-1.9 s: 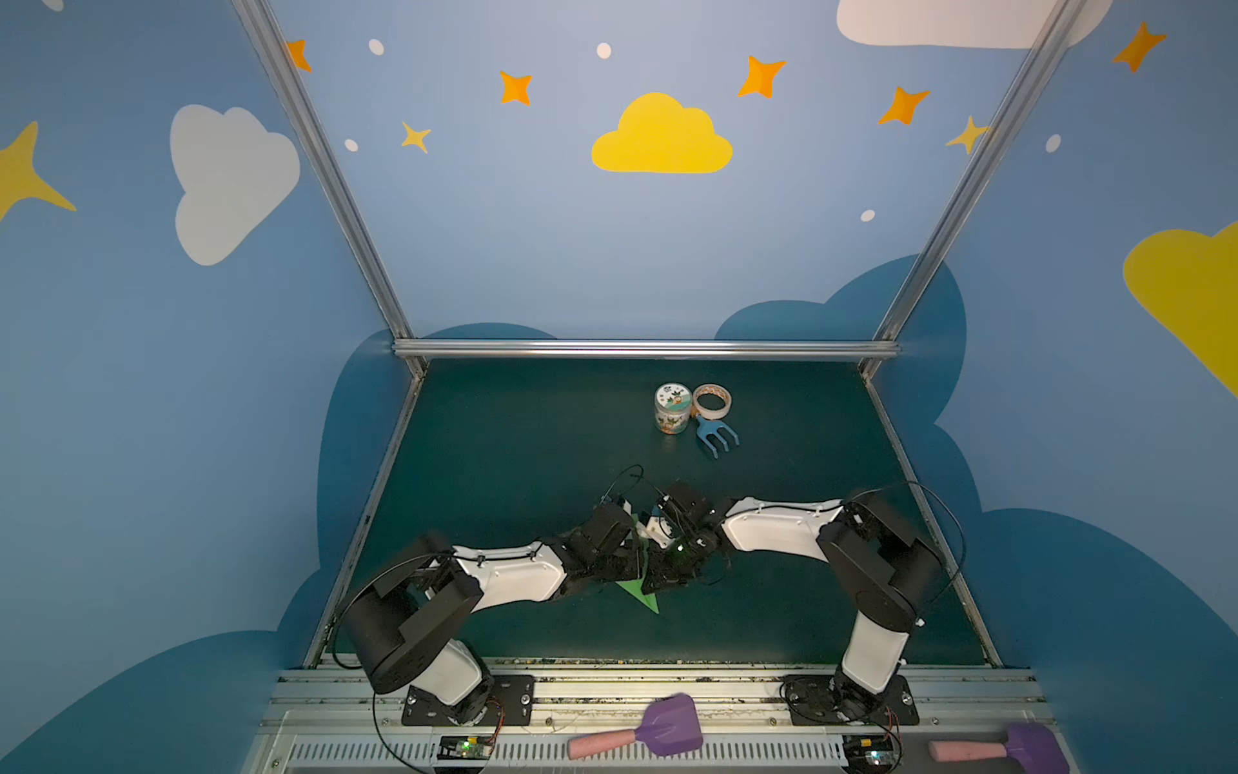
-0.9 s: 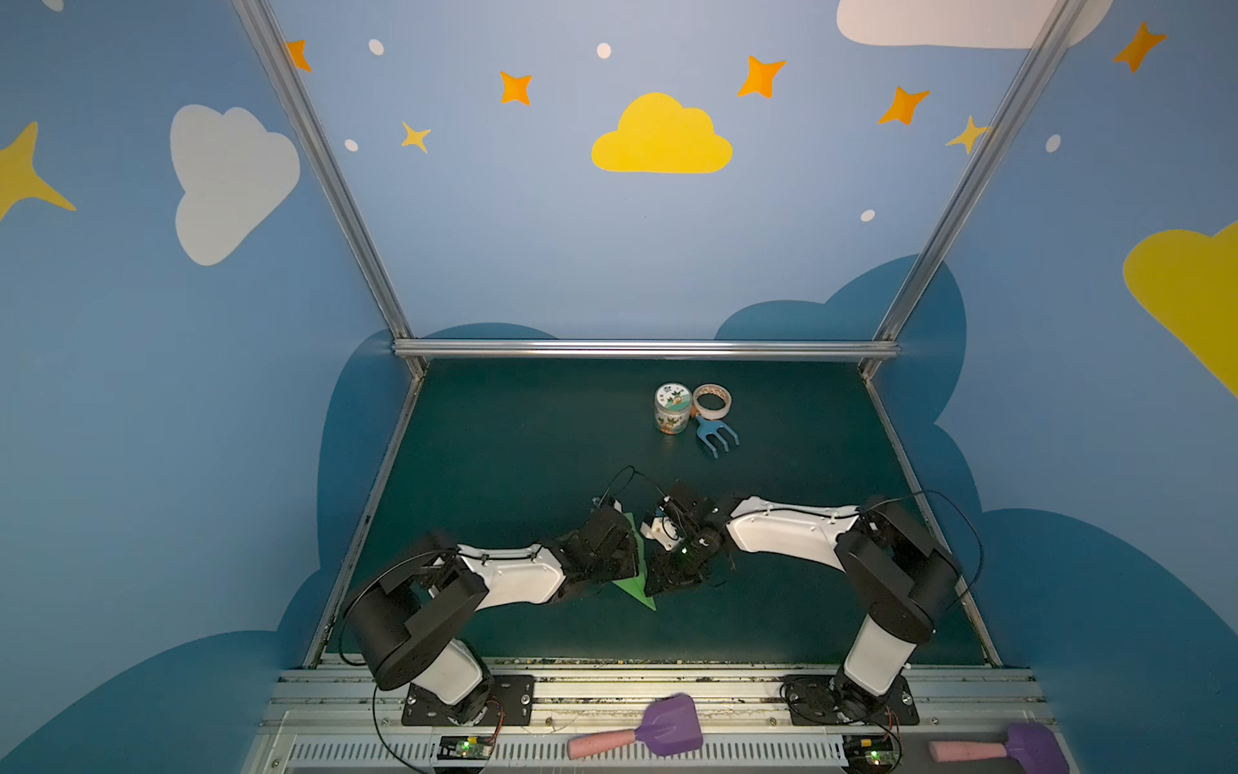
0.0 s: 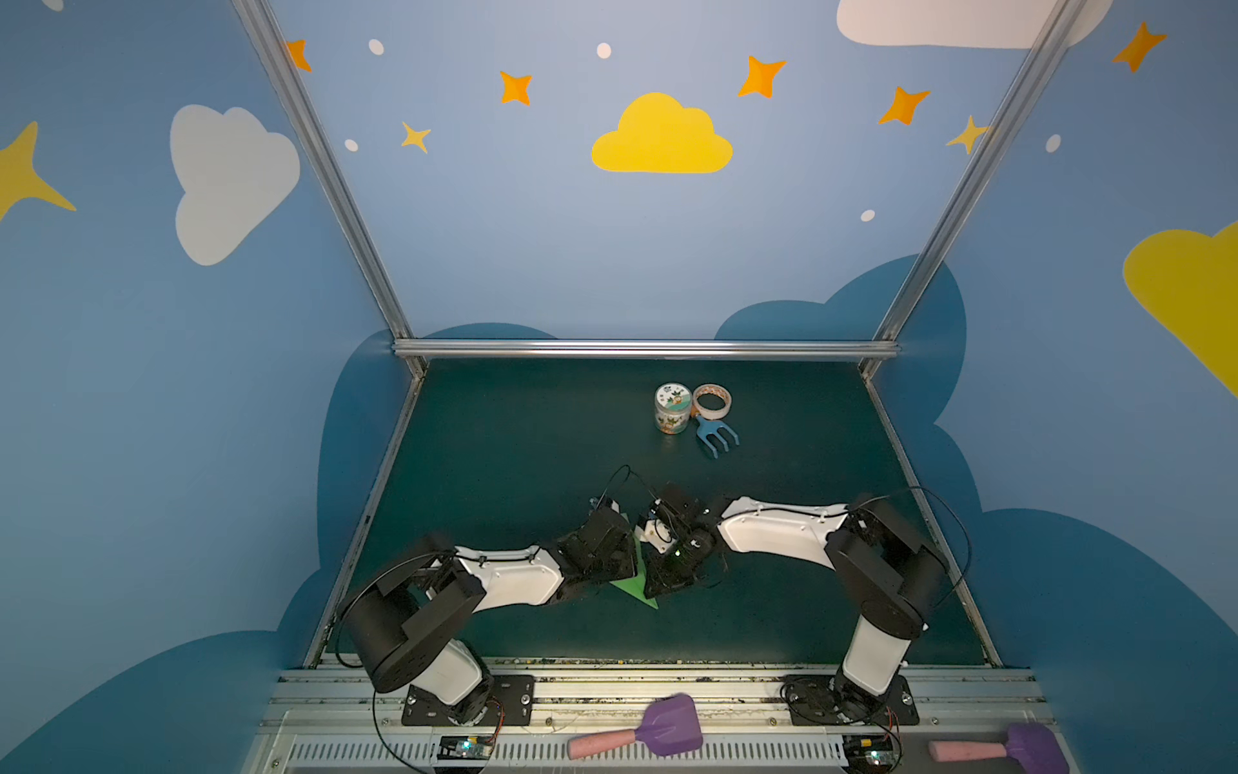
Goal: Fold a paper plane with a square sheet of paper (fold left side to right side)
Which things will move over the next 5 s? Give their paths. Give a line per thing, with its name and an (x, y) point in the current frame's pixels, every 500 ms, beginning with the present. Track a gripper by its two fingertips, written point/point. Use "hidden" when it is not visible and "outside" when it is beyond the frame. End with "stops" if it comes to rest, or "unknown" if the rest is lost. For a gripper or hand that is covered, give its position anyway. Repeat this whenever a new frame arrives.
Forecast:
left gripper: (631, 571)/(631, 557) (631, 571)/(631, 557) (630, 571)/(630, 557) (629, 571)/(629, 557) (628, 571)/(627, 557) (628, 572)/(626, 559) (632, 581)/(630, 569) (637, 584)/(635, 572) (632, 586)/(630, 574) (612, 572)/(610, 560) (590, 550)/(588, 538)

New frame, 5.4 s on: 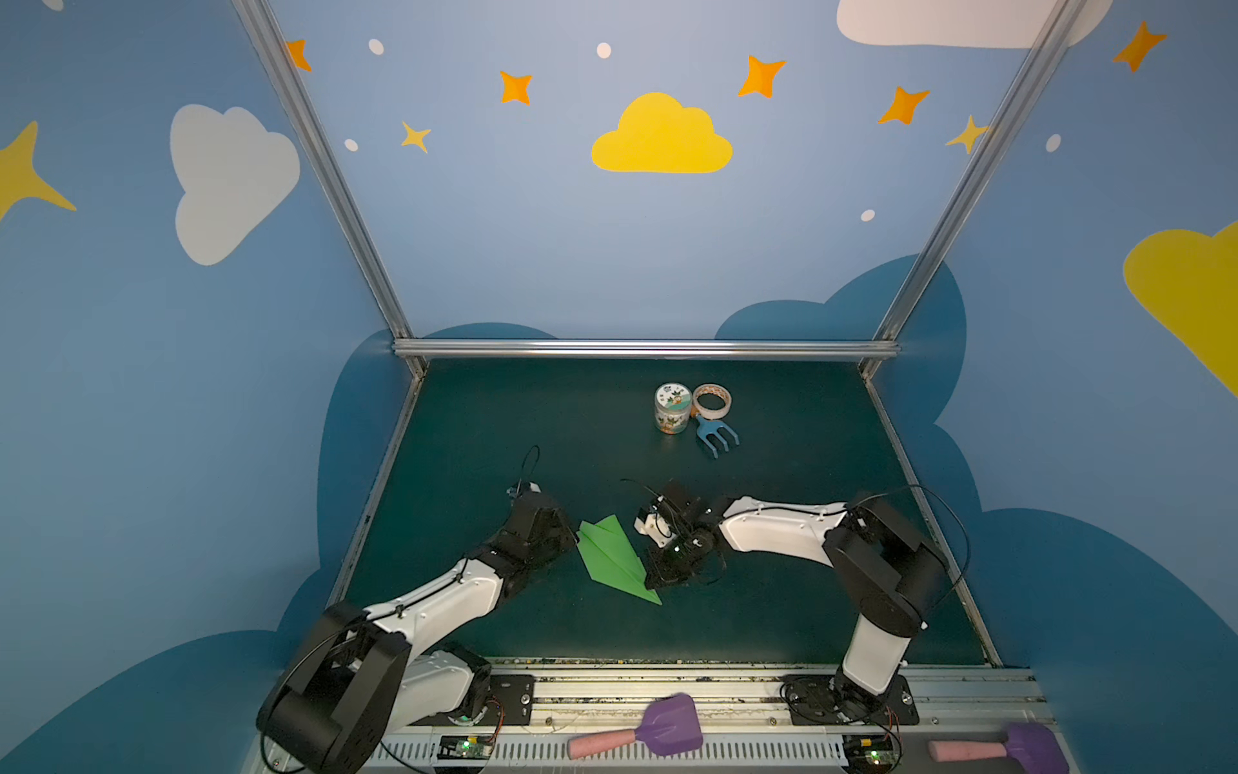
left gripper: (573, 542)/(571, 530) (617, 564)/(615, 551) (631, 575)/(629, 563) (632, 574)/(630, 562) (632, 573)/(630, 561) (632, 573)/(631, 561) (632, 573)/(631, 561) (628, 573)/(626, 561) (623, 573)/(621, 561) (632, 586)/(631, 575) (635, 585)/(633, 573)
right gripper: (648, 588)/(644, 577) (648, 588)/(644, 577) (650, 590)/(646, 578) (660, 599)/(655, 587) (669, 608)/(664, 596) (663, 599)/(658, 588) (652, 587)/(648, 575) (650, 589)/(646, 577) stops

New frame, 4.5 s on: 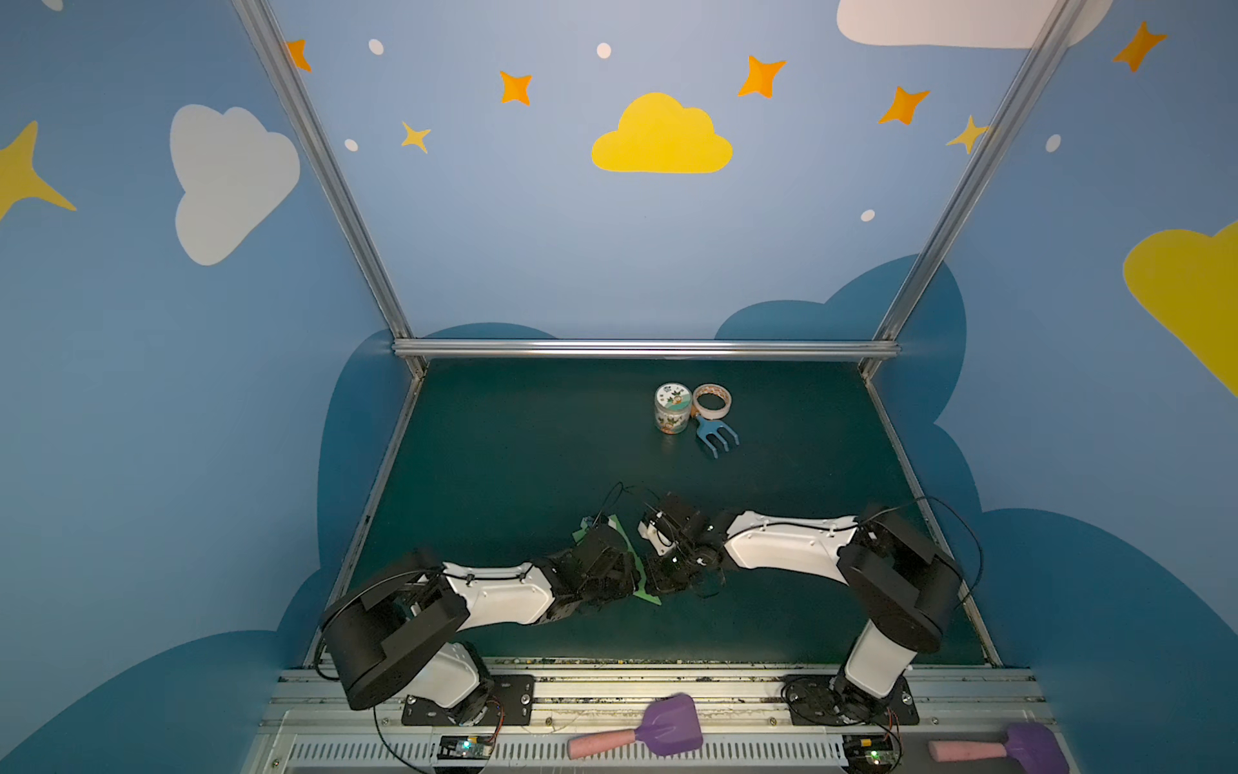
left gripper: (632, 586)/(631, 575) (635, 585)/(633, 573) (636, 584)/(634, 573) (636, 584)/(634, 573) (636, 584)/(634, 573) (629, 581)/(628, 569) (612, 572)/(610, 561) (591, 554)/(589, 542) (564, 529)/(562, 518) (601, 556)/(599, 544) (634, 583)/(632, 571)

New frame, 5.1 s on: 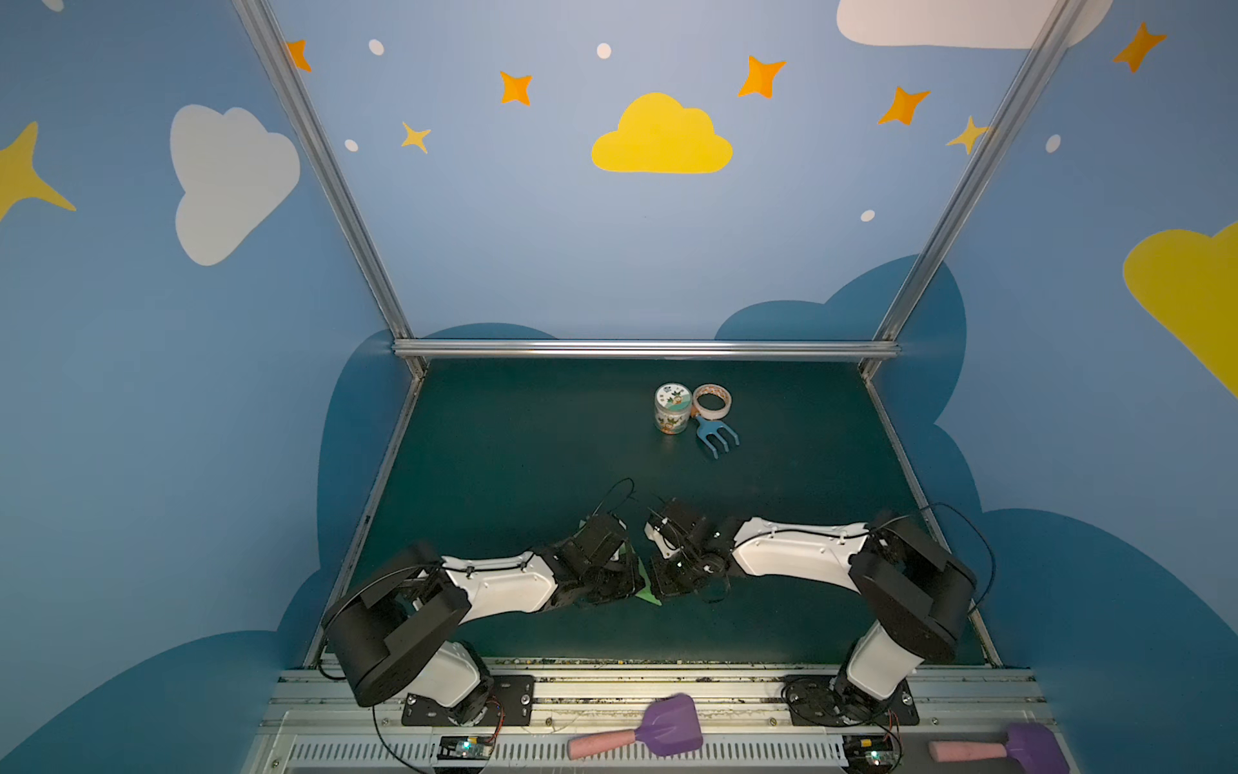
left gripper: (640, 588)/(638, 577) (637, 585)/(635, 573) (620, 566)/(618, 554) (605, 555)/(603, 545) (593, 547)/(591, 537) (579, 540)/(577, 529) (551, 538)/(549, 527) (584, 549)/(582, 536) (599, 551)/(597, 539) (606, 551)/(604, 539) (610, 551)/(608, 540)

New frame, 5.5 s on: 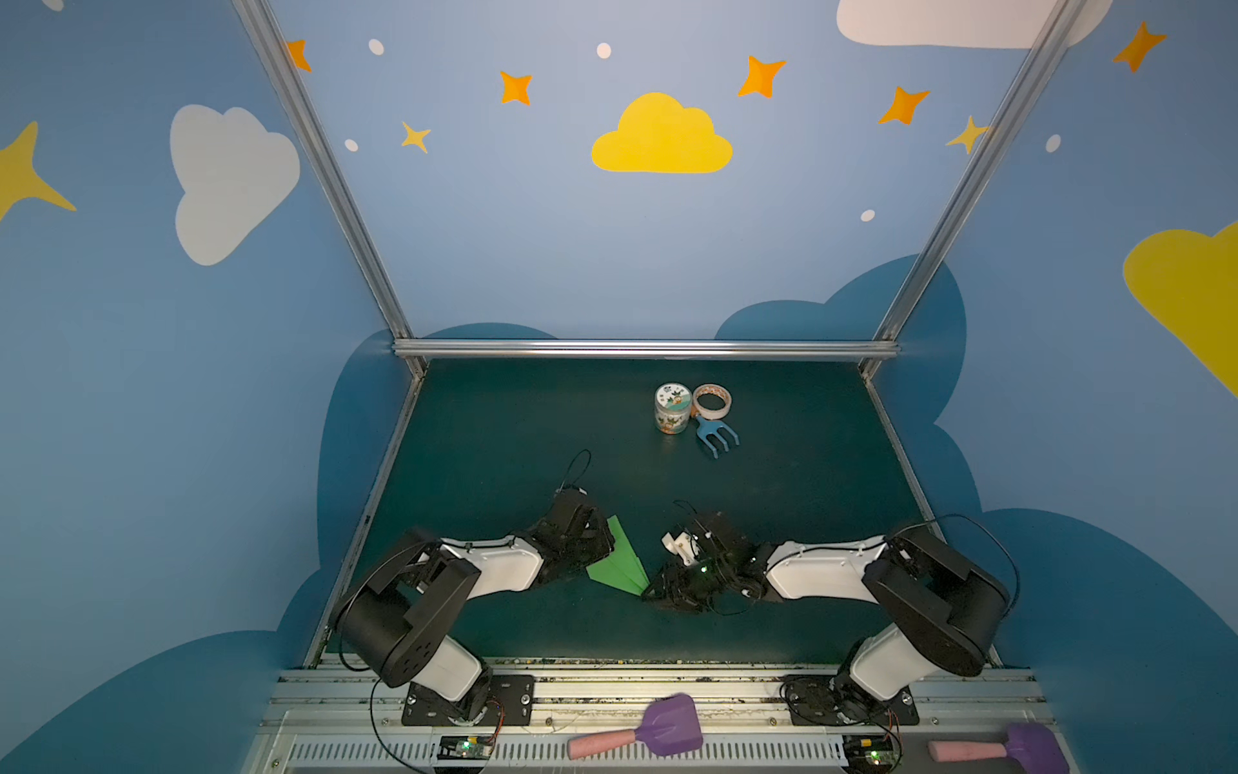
left gripper: (611, 551)/(609, 540) (611, 551)/(609, 540) (611, 551)/(609, 540) (611, 551)/(609, 540) (609, 548)/(607, 536) (602, 502)/(608, 483) (610, 511)/(615, 495) (617, 521)/(623, 508) stops
right gripper: (642, 598)/(646, 590) (644, 591)/(646, 584) (642, 582)/(644, 575) (638, 582)/(640, 575) (638, 578)/(640, 570) (663, 541)/(662, 531) (664, 555)/(664, 546) (665, 569)/(666, 561) (661, 575)/(663, 567) (673, 580)/(675, 572) (678, 575)/(680, 568)

